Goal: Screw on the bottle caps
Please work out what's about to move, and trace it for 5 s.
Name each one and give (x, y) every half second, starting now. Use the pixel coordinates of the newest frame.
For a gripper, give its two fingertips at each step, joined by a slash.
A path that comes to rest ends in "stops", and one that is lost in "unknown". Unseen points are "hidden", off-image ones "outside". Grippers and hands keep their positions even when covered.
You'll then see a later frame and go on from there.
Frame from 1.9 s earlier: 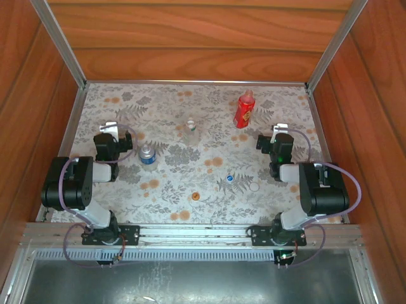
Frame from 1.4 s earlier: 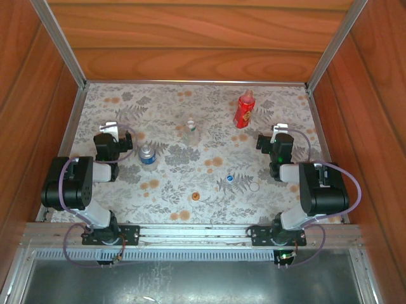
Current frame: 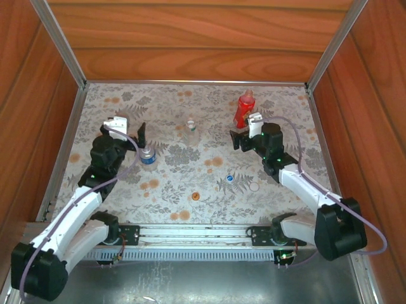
clear bottle with blue label: (148, 158) (148, 158) (148, 158) (148, 157) (151, 156) (177, 156) (201, 157) (205, 161) stops
robot's left gripper: (118, 119)/(144, 123) (134, 141)/(157, 148) (136, 149)/(157, 154) (138, 152)/(156, 156) (143, 151)/(157, 155) (174, 151)/(184, 159) (201, 152)/(209, 164) (199, 152)/(210, 170) (204, 149)/(218, 167) (206, 152)/(219, 171) (201, 151)/(215, 169)
robot's right gripper: (231, 132)/(251, 124) (227, 133)/(247, 125) (226, 133)/(246, 125) (225, 134)/(245, 126) (225, 134)/(244, 126) (225, 135)/(245, 128) (229, 136)/(249, 130) (230, 138)/(251, 134) (229, 147)/(248, 145) (231, 152)/(250, 151) (231, 154)/(250, 153)

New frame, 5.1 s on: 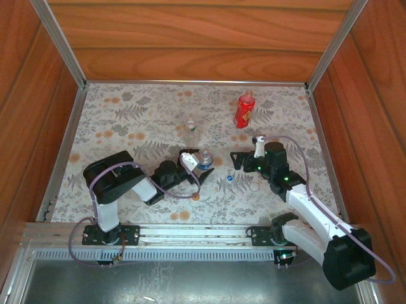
robot's left gripper: (200, 150)/(213, 168) (204, 152)/(213, 166) (204, 152)/(212, 168) (203, 152)/(210, 164) (205, 153)/(209, 166) (203, 154)/(207, 167) (201, 153)/(206, 165) stops
robot's right gripper: (231, 154)/(249, 153) (230, 153)/(248, 152) (229, 154)/(247, 153) (229, 154)/(247, 152) (223, 164)/(240, 158) (221, 168)/(239, 162) (223, 168)/(240, 165) (224, 179)/(236, 177) (224, 178)/(231, 176) (224, 178)/(231, 176) (220, 171)/(227, 169)

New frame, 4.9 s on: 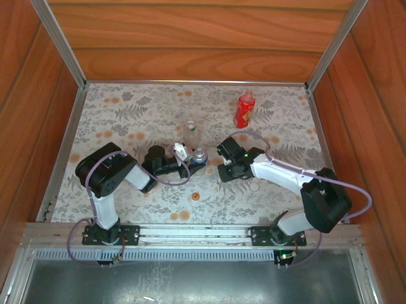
robot's right gripper: (222, 175)/(229, 173) (215, 164)/(222, 161) (218, 178)/(228, 173) (216, 179)/(224, 175) (216, 179)/(222, 176) (217, 174)/(223, 171) (212, 161)/(218, 157) (200, 153)/(206, 149) stops

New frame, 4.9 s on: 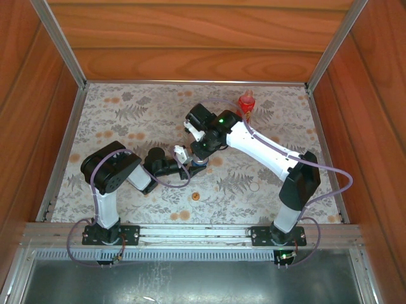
robot's right gripper: (198, 155)/(204, 151) (198, 153)/(209, 146) (201, 149)/(206, 146) (198, 148)/(201, 147) (202, 152)/(203, 152) (204, 156)/(206, 155) (199, 151)/(204, 150) (199, 151)/(202, 150) (196, 148)/(199, 147) (210, 161)/(216, 160) (206, 148)/(215, 141)

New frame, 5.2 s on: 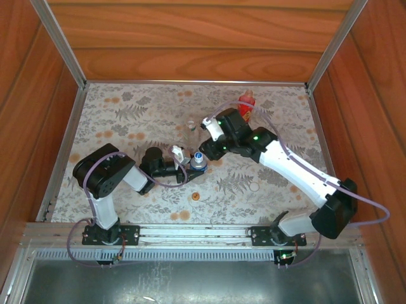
robot's right gripper: (201, 149)/(212, 141) (189, 155)/(201, 145) (192, 158)/(199, 151) (193, 160)/(198, 155) (194, 164)/(197, 158) (195, 167)/(197, 160) (196, 162)/(207, 148) (195, 159)/(202, 152) (195, 161)/(203, 155) (196, 163)/(203, 159) (197, 163)/(202, 159)

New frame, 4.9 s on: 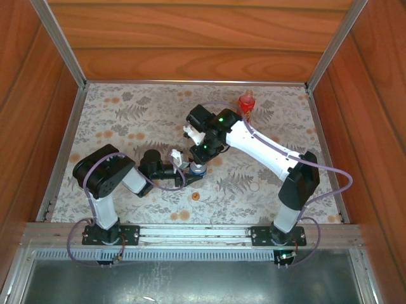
robot's right gripper: (197, 163)/(202, 159) (199, 166)/(201, 161) (200, 172)/(201, 160) (198, 159)/(209, 150) (194, 160)/(206, 157) (194, 161)/(202, 159) (194, 163)/(199, 160) (194, 166)/(198, 161) (194, 166)/(198, 161) (193, 165)/(198, 159) (191, 169)/(201, 157)

